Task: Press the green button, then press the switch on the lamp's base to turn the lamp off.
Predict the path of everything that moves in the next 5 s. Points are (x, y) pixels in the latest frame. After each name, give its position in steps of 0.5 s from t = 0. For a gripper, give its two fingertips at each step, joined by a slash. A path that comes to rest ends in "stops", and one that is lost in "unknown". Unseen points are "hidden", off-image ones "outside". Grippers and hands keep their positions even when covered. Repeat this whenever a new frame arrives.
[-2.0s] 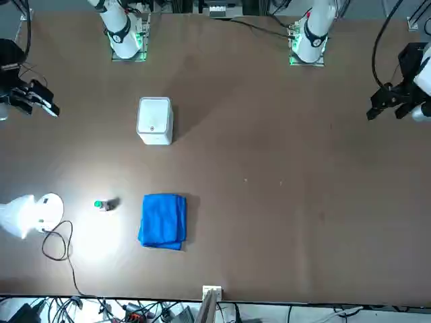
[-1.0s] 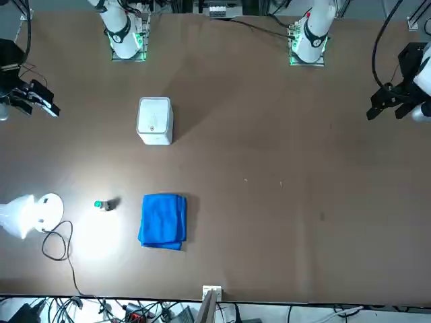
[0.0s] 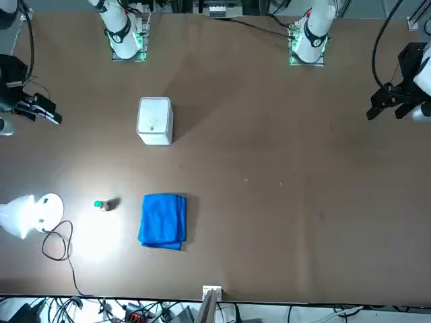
left gripper: (60, 123)/(34, 121) (62, 131)/(51, 130) (63, 140)/(59, 140) (86, 186)/(83, 188) (96, 203)/(94, 205) (100, 202)/(98, 204) (100, 202)/(98, 204) (100, 203)/(98, 205) stops

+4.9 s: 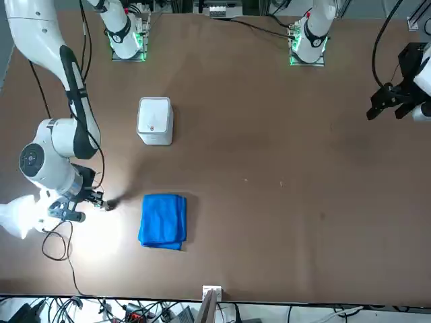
left gripper: (103, 203)/(101, 205) (103, 203)/(101, 205) (104, 203)/(102, 205) (104, 204)/(102, 206) (98, 201)/(96, 203) (79, 182)/(77, 183) (57, 163)/(55, 164) (35, 164)/(33, 165) (40, 177)/(38, 179) (45, 191)/(43, 192) (48, 196)/(46, 197)

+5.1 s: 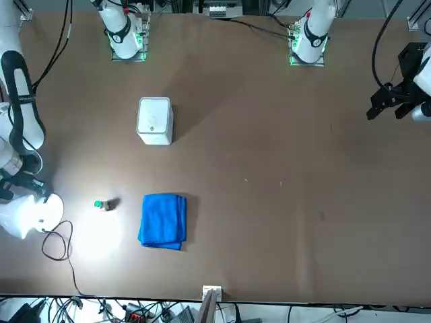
left gripper: (48, 196)/(46, 198) (49, 198)/(47, 199) (50, 198)/(48, 199) (50, 198)/(48, 199) (51, 198)/(49, 199) (51, 198)/(49, 200) (51, 193)/(49, 195) (48, 174)/(46, 176) (43, 141)/(41, 143) (74, 129)/(72, 131) (94, 129)/(90, 131)

